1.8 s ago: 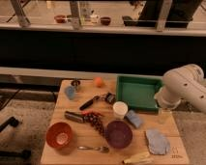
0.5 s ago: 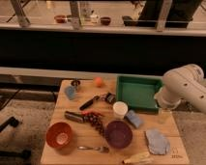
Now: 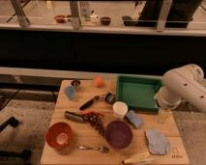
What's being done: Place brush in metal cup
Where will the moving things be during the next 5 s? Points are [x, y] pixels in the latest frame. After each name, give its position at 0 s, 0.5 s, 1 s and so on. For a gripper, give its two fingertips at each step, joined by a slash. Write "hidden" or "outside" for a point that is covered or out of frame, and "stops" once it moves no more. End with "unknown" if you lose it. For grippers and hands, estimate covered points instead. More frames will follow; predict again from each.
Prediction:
robot's right gripper: [160, 121]/[155, 98] [160, 121]/[155, 98] [160, 121]/[155, 98] [160, 121]/[155, 98] [160, 121]/[155, 98] [160, 121]/[155, 98] [160, 121]/[154, 98] [153, 123]/[147, 99] [141, 127]/[134, 102] [134, 129]/[128, 104] [127, 129]/[121, 104]

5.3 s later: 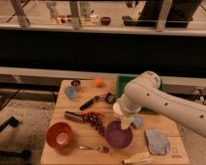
robot's right gripper: [123, 127]/[117, 102] [114, 122]/[107, 98] [105, 120]/[99, 96] [99, 118]/[92, 95] [96, 115]/[90, 93] [94, 114]/[88, 93] [93, 113]/[88, 93] [91, 113]/[86, 93] [91, 112]/[86, 92] [90, 109]/[86, 90] [89, 107]/[85, 89]

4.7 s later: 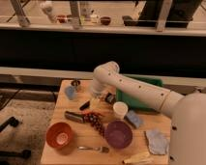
robot's right gripper: [90, 109]/[85, 90] [89, 106]/[84, 88] [90, 106]/[85, 87] [90, 106]/[85, 87] [90, 106]/[85, 87] [92, 106]/[87, 88] [98, 105]/[93, 87] [101, 106]/[96, 89] [103, 106]/[98, 90] [100, 102]/[98, 95] [99, 99]/[99, 98]

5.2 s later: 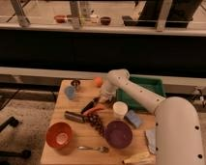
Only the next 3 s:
black-handled dish brush: [98, 102] [97, 102] [94, 100] [90, 95] [88, 92] [86, 90] [86, 89]
robot's right gripper: [99, 99]/[98, 98] [98, 99]/[97, 98] [94, 97]/[94, 96] [90, 92]/[90, 91] [89, 89]/[89, 88] [88, 87]/[88, 86] [87, 86]/[86, 85]

